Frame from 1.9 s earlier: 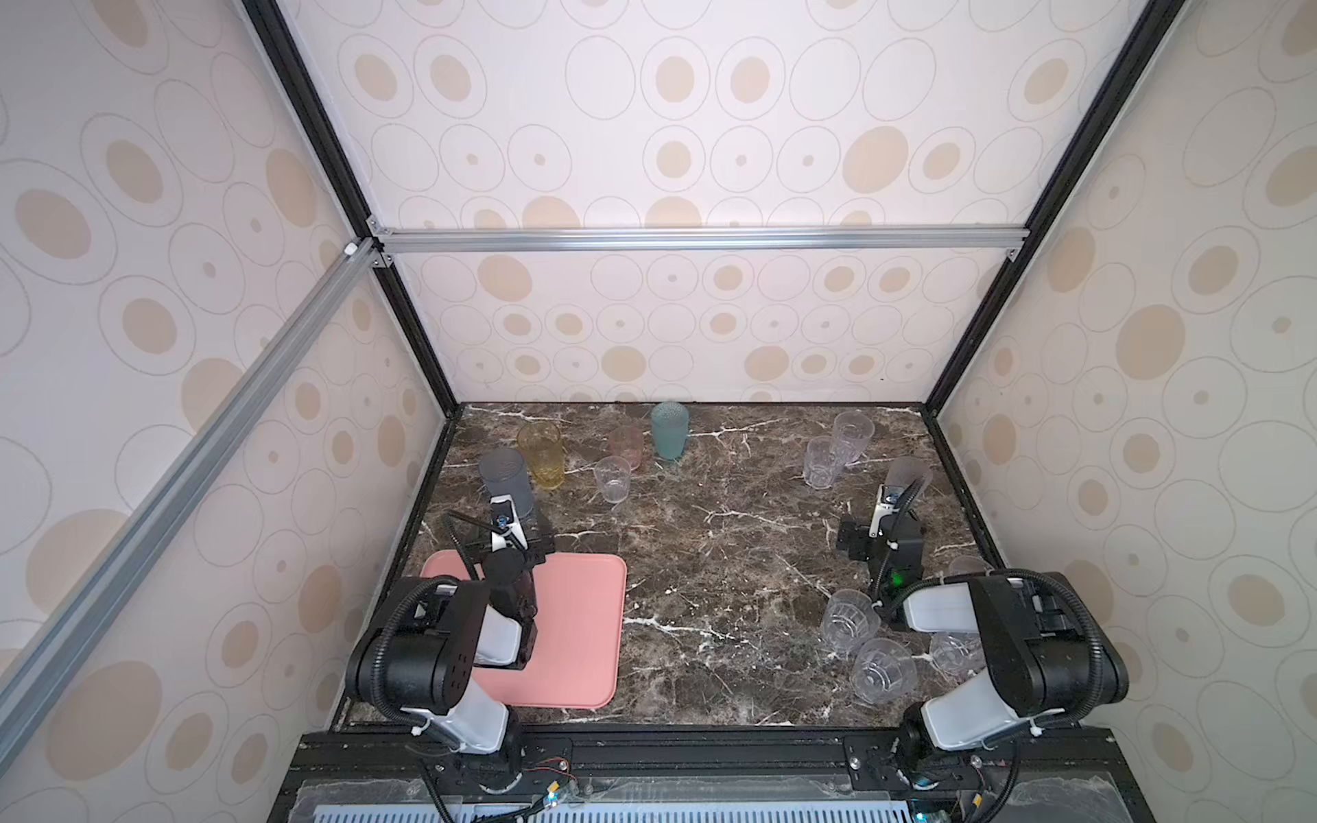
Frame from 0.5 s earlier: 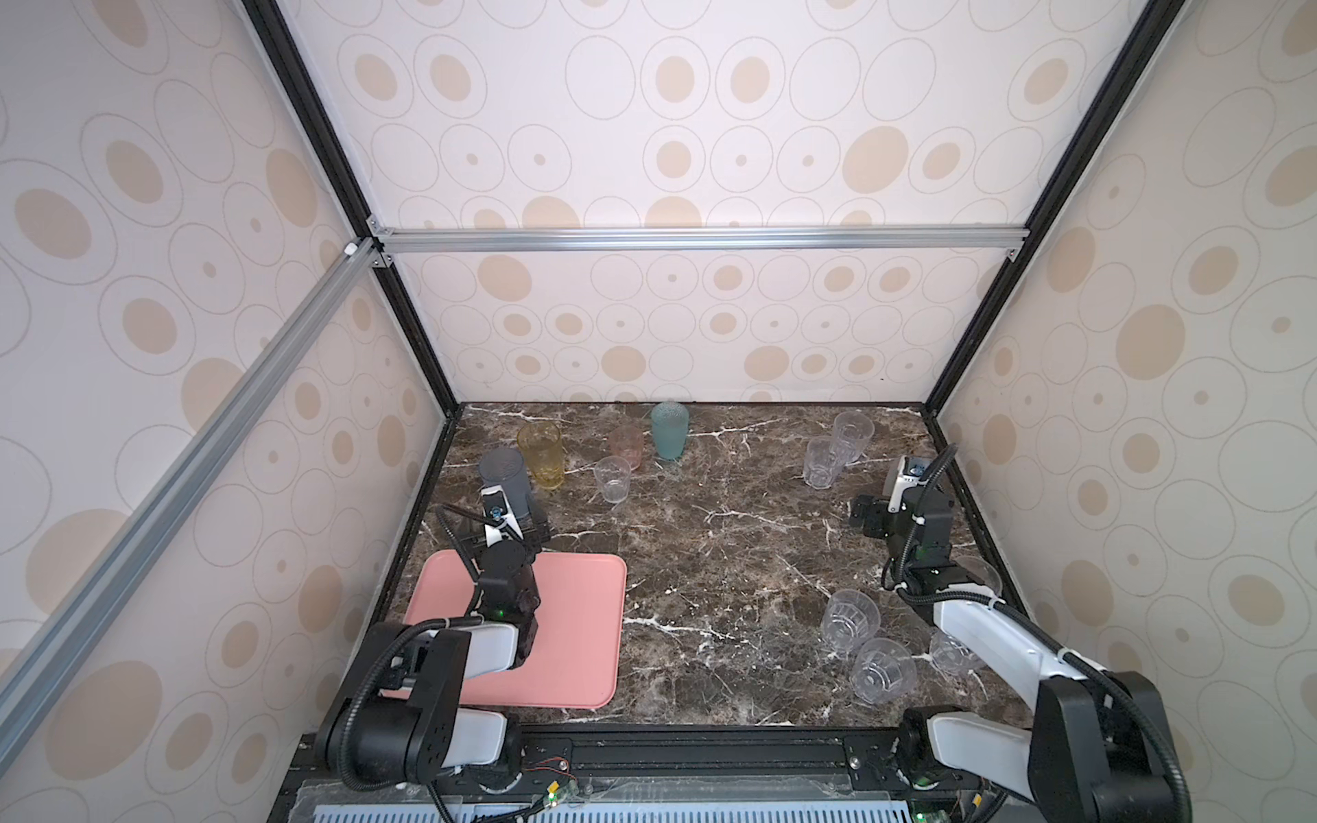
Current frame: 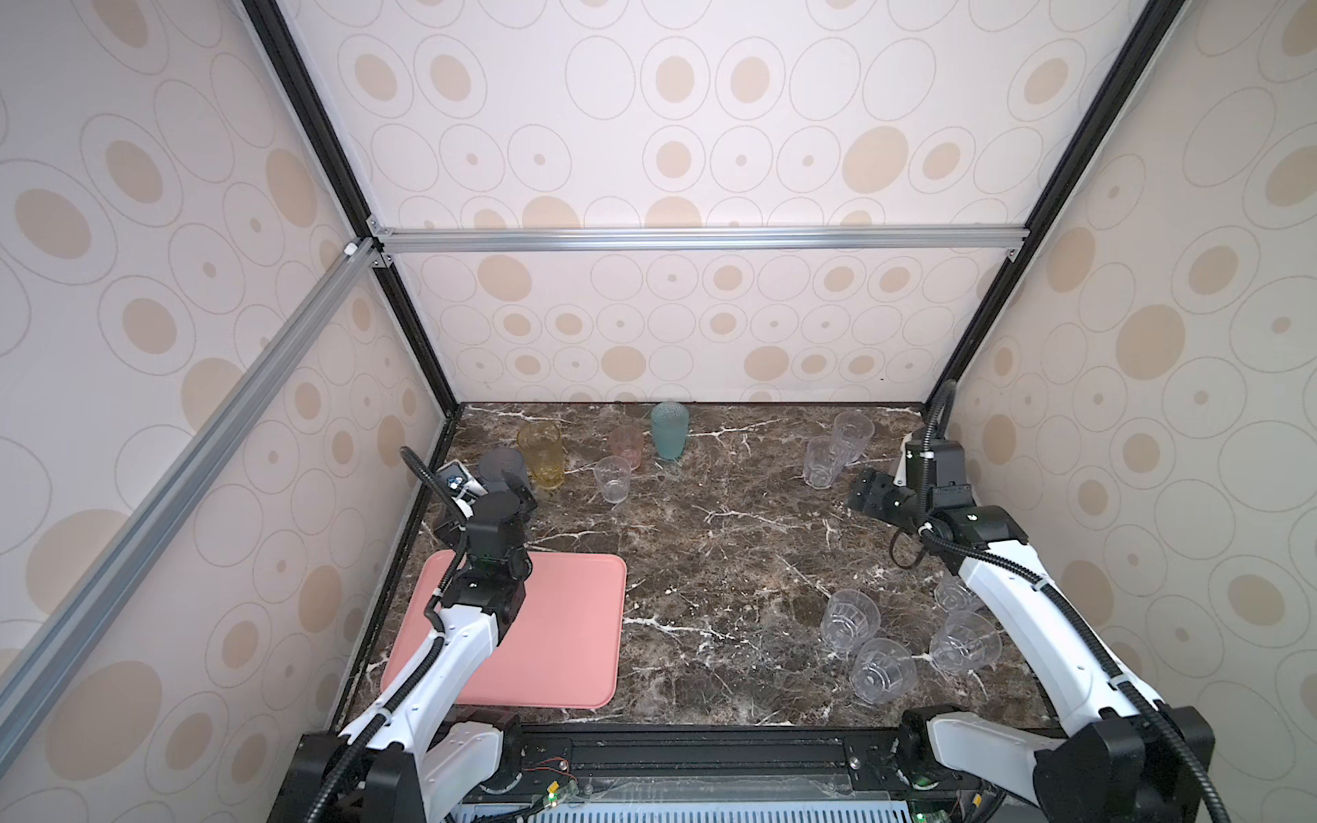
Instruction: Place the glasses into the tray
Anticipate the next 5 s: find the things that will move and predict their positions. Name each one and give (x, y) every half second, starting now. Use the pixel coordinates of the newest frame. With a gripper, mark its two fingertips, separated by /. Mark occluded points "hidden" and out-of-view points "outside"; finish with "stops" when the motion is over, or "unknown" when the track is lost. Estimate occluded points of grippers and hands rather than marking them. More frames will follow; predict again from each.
pink tray: (512, 625) (512, 625) (512, 625) (512, 625) (512, 625) (514, 625) (541, 625) (620, 615) (669, 590) (695, 581) (700, 580)
robot's left gripper: (451, 505)/(503, 474) (519, 505)/(564, 490) (554, 555)/(595, 548) (541, 559)/(585, 550) (539, 560)/(583, 550) (538, 560)/(582, 551) (534, 558)/(578, 548) (538, 555)/(582, 545) (542, 554)/(585, 544) (546, 542)/(589, 532) (569, 509)/(612, 501)
robot's right gripper: (852, 483)/(895, 500) (738, 550)/(773, 557) (657, 581)/(683, 583) (625, 587)/(641, 588) (622, 588)/(633, 589) (617, 589)/(625, 589) (635, 580)/(638, 579) (707, 554)/(708, 554) (761, 539)/(762, 539) (783, 536)/(787, 536) (777, 509)/(799, 510)

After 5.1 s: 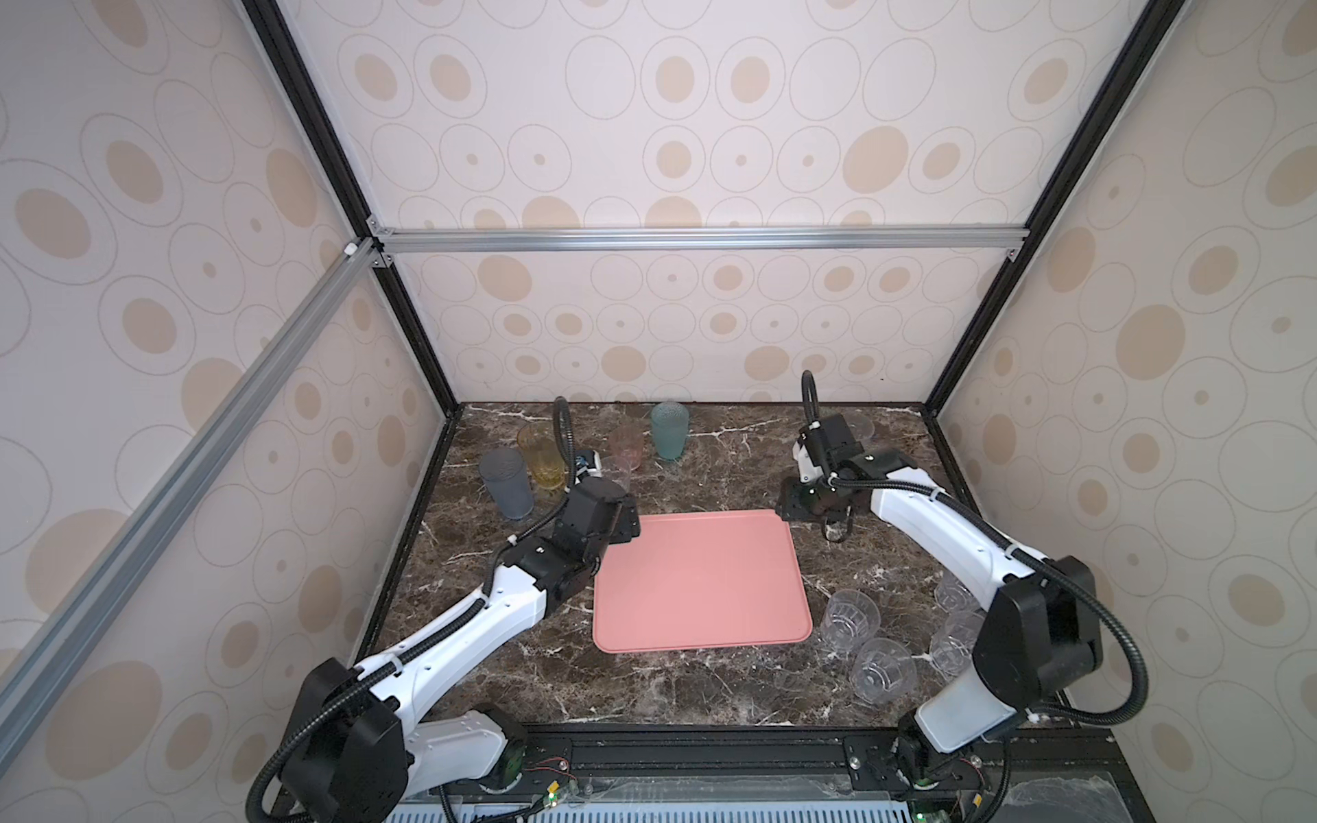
blue-gray glass: (506, 481) (506, 481) (506, 481) (506, 481) (506, 481) (506, 481) (506, 481) (506, 480) (504, 476) (509, 484) (561, 508)
robot's left gripper: (586, 504)/(630, 499) (654, 466)/(696, 466) (675, 477)/(715, 479) (669, 499)/(709, 504) (610, 446)/(644, 449) (503, 435)/(531, 430) (462, 470)/(483, 461) (479, 477)/(493, 471) (483, 481)/(485, 480) (468, 486)/(471, 485) (556, 515)/(558, 515)
robot's right gripper: (776, 510)/(797, 512) (758, 533)/(779, 535) (758, 546)/(780, 548) (744, 555)/(765, 556) (726, 547)/(746, 547) (705, 544)/(725, 543) (709, 546)/(728, 545) (709, 547)/(728, 544) (709, 544)/(727, 541) (695, 543)/(713, 540) (670, 516)/(691, 513)

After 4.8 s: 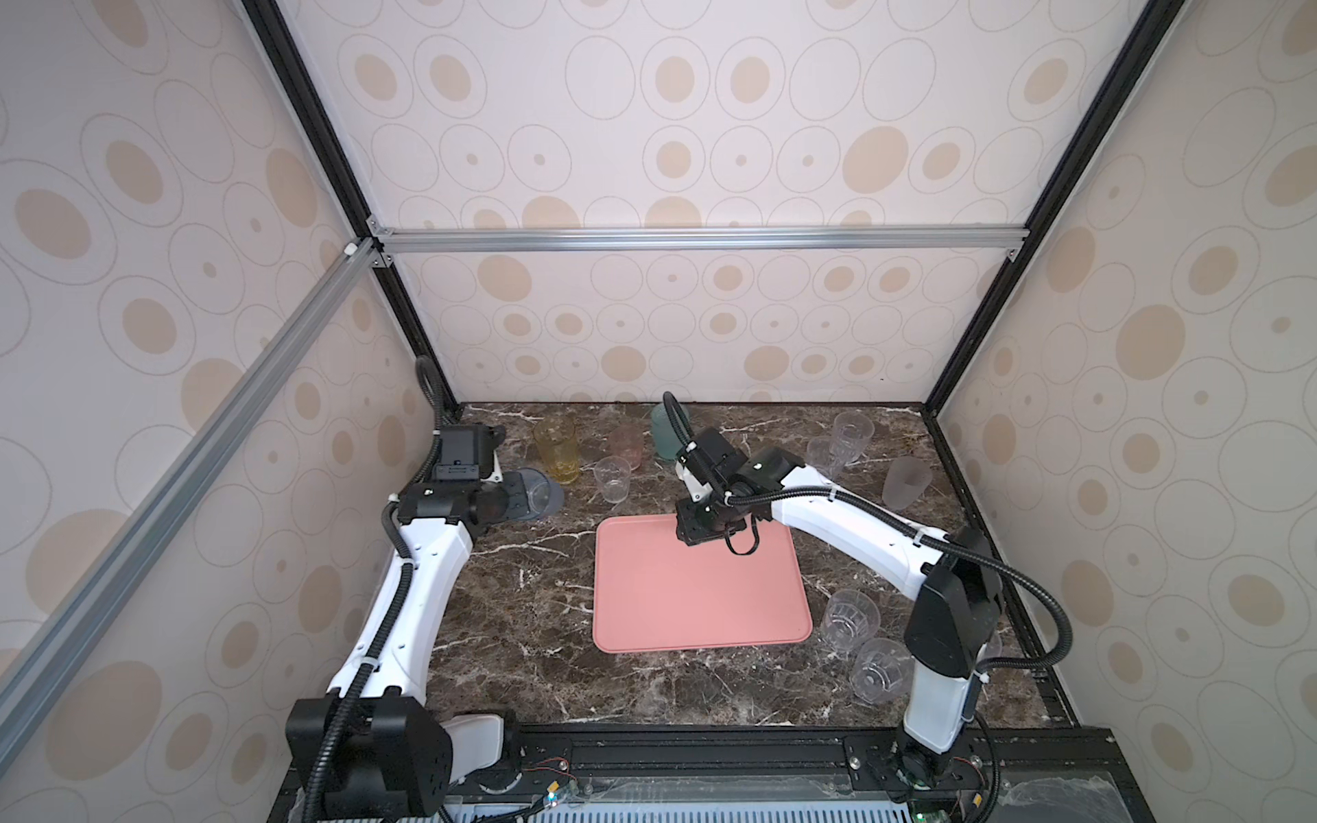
blue-gray glass: (529, 494) (608, 529) (646, 539) (651, 534) (654, 530) (642, 523) (628, 516) (622, 516) stops
robot's left gripper: (507, 499)/(510, 499) (606, 538)/(609, 539) (622, 534)/(631, 535) (629, 517)/(641, 518) (587, 486)/(610, 487) (543, 489)/(567, 486) (537, 494)/(561, 490) (540, 499)/(564, 496) (541, 501)/(565, 498) (523, 473)/(547, 468) (516, 446)/(535, 435)
robot's right gripper: (678, 533)/(695, 530) (665, 523)/(686, 520) (673, 534)/(695, 533) (664, 518)/(685, 519) (665, 514)/(673, 513) (644, 501)/(646, 500) (641, 502)/(646, 500) (631, 501)/(637, 498) (624, 498)/(633, 495) (619, 487)/(641, 481) (649, 486)/(672, 482)

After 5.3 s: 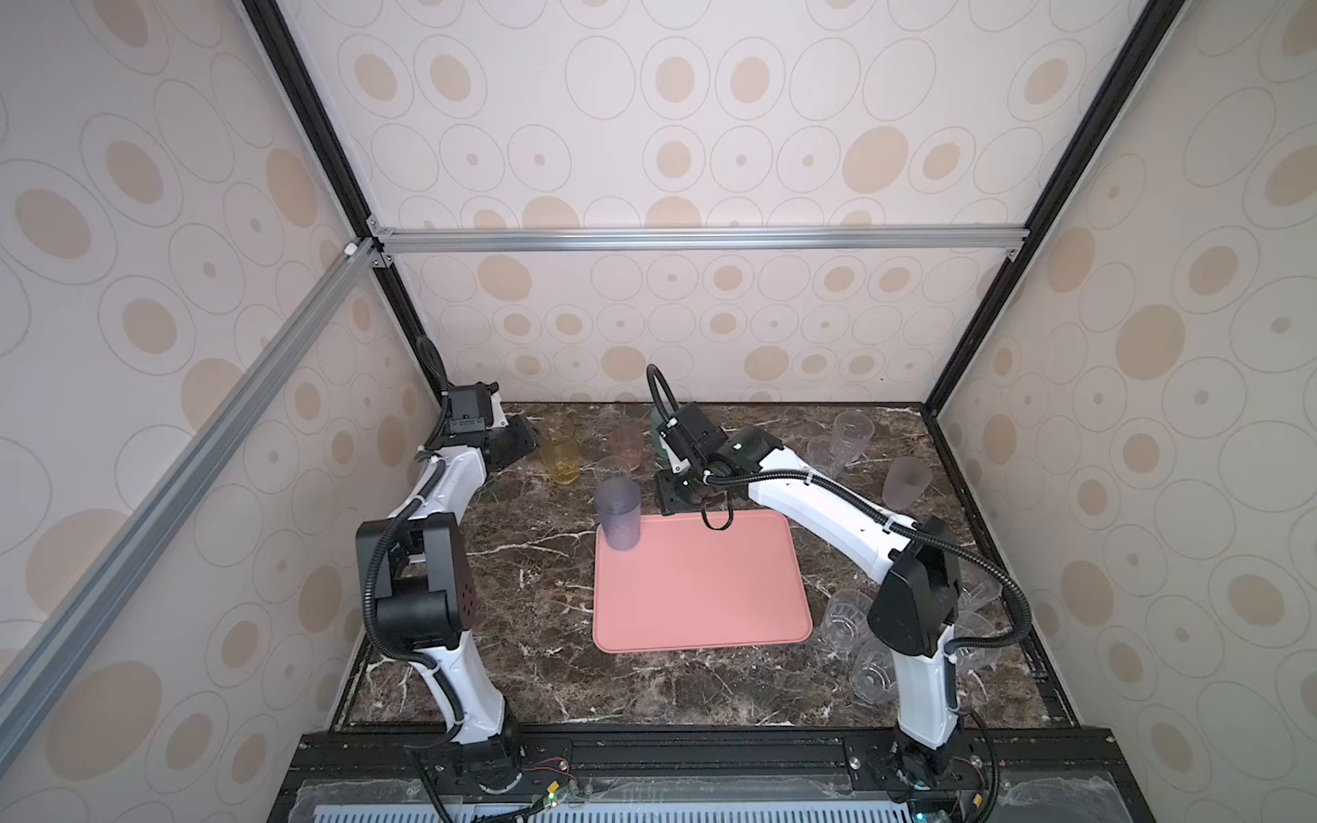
yellow glass: (558, 451) (558, 451) (558, 434) (623, 395) (668, 447) (674, 452) (689, 463) (694, 500) (678, 519) (672, 511) (673, 508)
robot's left gripper: (523, 443)/(540, 432) (537, 438)/(550, 433) (538, 438)/(540, 438) (599, 396)/(601, 396) (650, 447)/(652, 447) (661, 455)/(663, 455) (652, 448)/(673, 444) (601, 459)/(629, 459) stops
robot's right gripper: (655, 500)/(678, 496) (656, 503)/(679, 500) (656, 504)/(679, 501) (673, 462)/(701, 459) (679, 441)/(709, 438) (691, 447)/(705, 445) (716, 457)/(718, 456) (715, 498)/(717, 497) (691, 504)/(692, 503) (687, 496)/(689, 495) (674, 501)/(695, 494)

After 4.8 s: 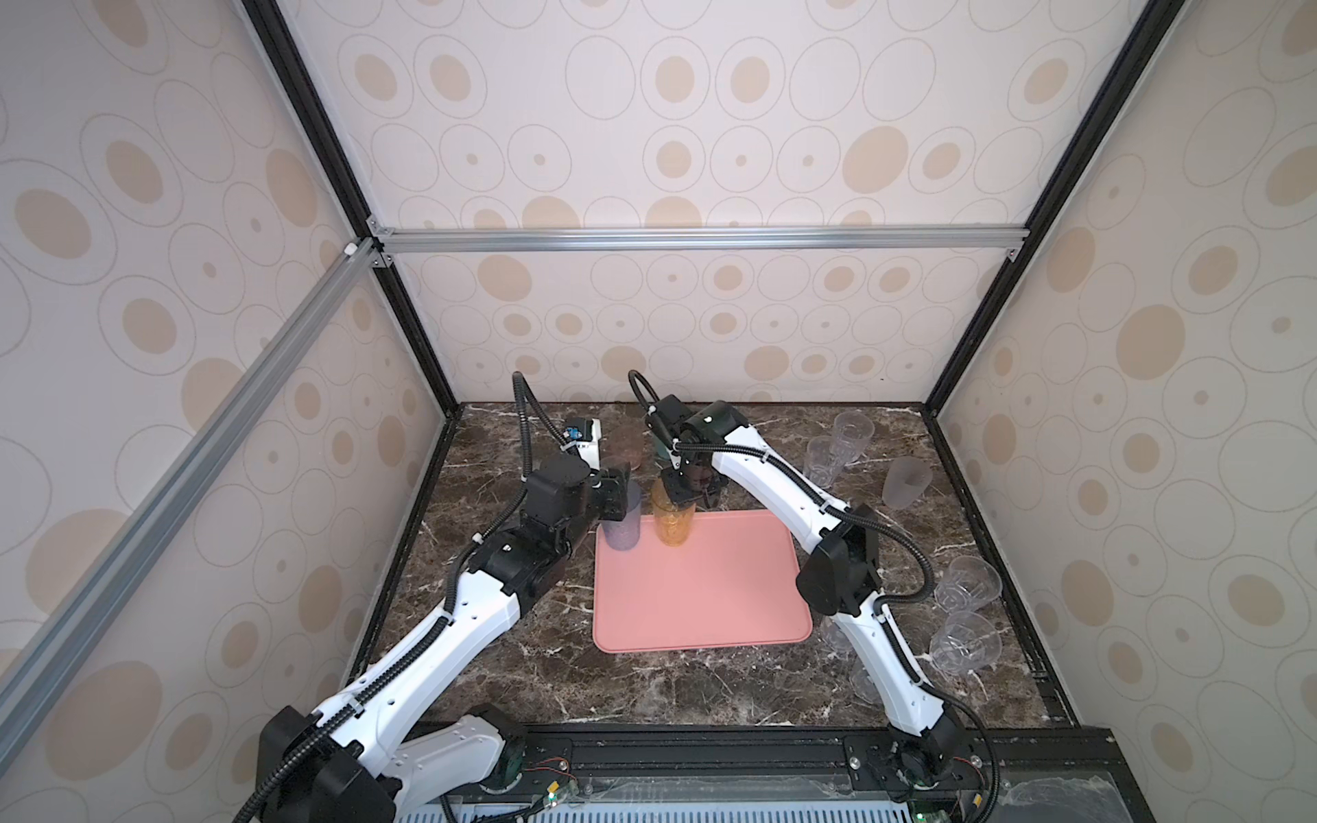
teal glass: (669, 430) (669, 430) (669, 430) (669, 430) (673, 430) (677, 430) (678, 431) (685, 433) (692, 435) (726, 440) (747, 442)
robot's left gripper: (599, 464)/(627, 466) (591, 454)/(622, 455) (635, 431)/(666, 436) (657, 386)/(678, 389) (637, 412)/(655, 413) (644, 405)/(663, 405) (660, 408)/(674, 408) (667, 414)/(675, 415) (676, 421)/(678, 421) (706, 427)/(707, 427) (720, 430)/(721, 430)
robot's right gripper: (678, 499)/(693, 494) (678, 473)/(706, 467) (701, 421)/(727, 423) (719, 466)/(745, 468) (733, 461)/(758, 465) (733, 465)/(758, 468) (732, 465)/(757, 469) (731, 466)/(755, 471) (731, 467)/(754, 471) (741, 451)/(767, 454) (753, 436)/(778, 436)

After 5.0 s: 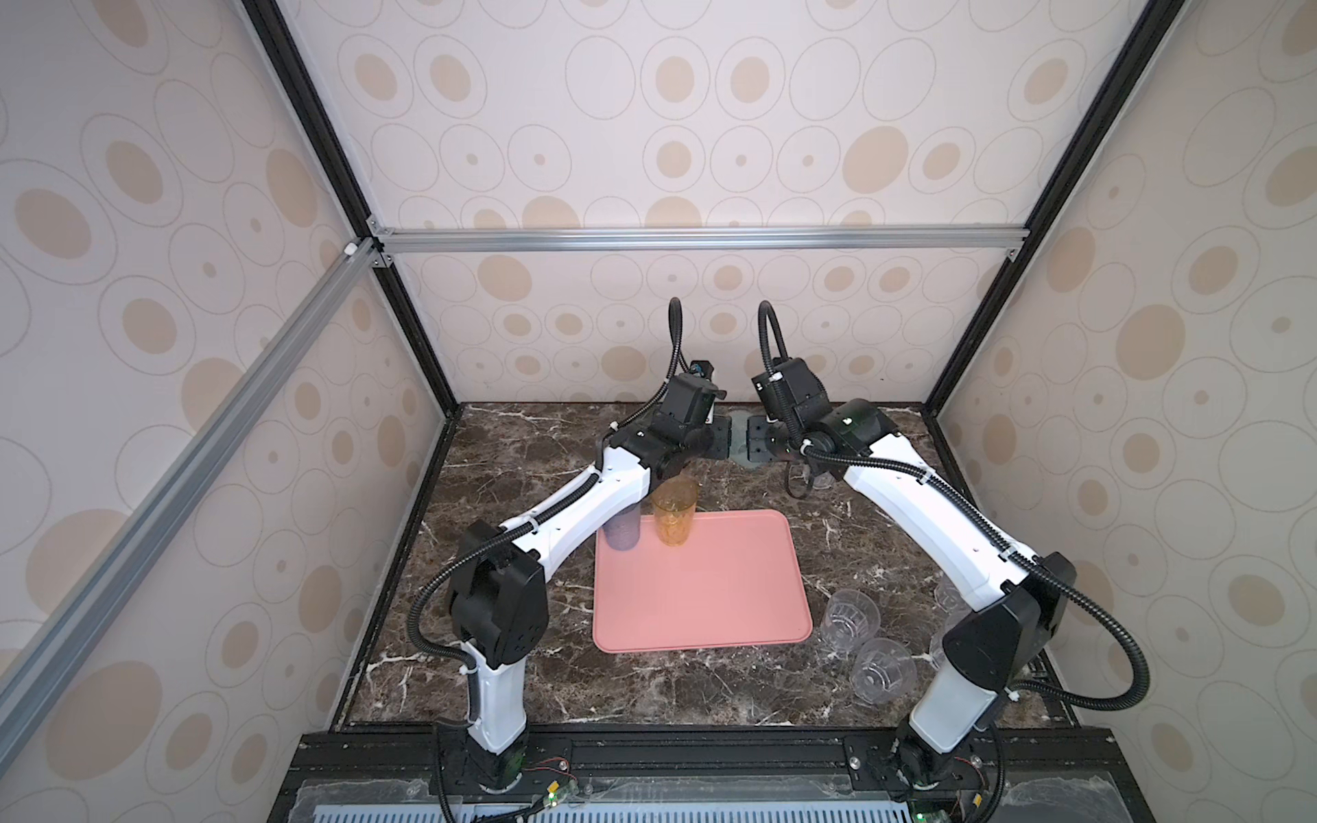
teal glass: (747, 440) (752, 460) (753, 489) (737, 511) (722, 514) stops
pink glass: hidden (626, 442) hidden (626, 442) (626, 442) (626, 442) (626, 442) (626, 442) (626, 442) (627, 430) (629, 407)
robot's left gripper: (720, 428)/(721, 428) (725, 452)/(727, 452) (715, 459)/(738, 463) (626, 462)/(664, 470) (618, 455)/(657, 462) (617, 456)/(655, 462) (560, 426)/(595, 426) (579, 440)/(604, 437) (596, 438)/(618, 436) (617, 445)/(621, 445) (617, 410)/(620, 409)
robot's right gripper: (752, 435)/(778, 435) (759, 450)/(772, 450) (772, 481)/(773, 480) (757, 511)/(758, 510) (740, 504)/(741, 503) (734, 504)/(747, 501) (744, 472)/(765, 469) (749, 489)/(769, 486) (748, 493)/(769, 490) (750, 496)/(771, 493) (741, 478)/(763, 476)

